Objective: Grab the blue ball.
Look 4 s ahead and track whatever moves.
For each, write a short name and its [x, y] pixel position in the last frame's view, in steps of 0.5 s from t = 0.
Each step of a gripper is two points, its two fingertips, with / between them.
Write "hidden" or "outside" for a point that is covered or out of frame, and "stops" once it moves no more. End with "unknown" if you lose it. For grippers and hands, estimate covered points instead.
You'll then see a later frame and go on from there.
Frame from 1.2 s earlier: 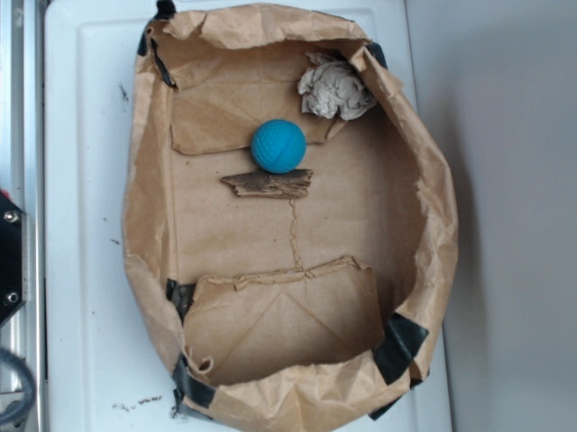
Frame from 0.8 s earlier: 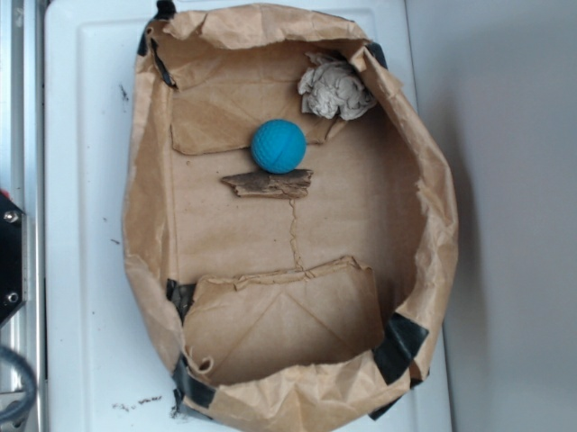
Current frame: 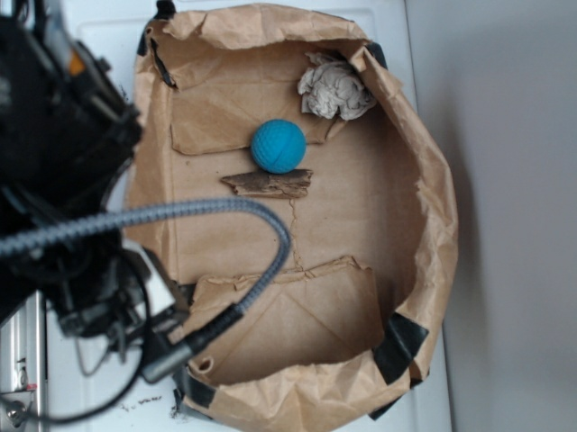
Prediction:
robot's right gripper: [79, 177]/[143, 292] [84, 179]/[147, 294] [193, 157]/[243, 246] [250, 158]/[296, 235] [253, 152]/[310, 215] [254, 113]/[317, 167] [270, 117]/[327, 170] [287, 119]/[325, 165] [303, 129]/[324, 157]

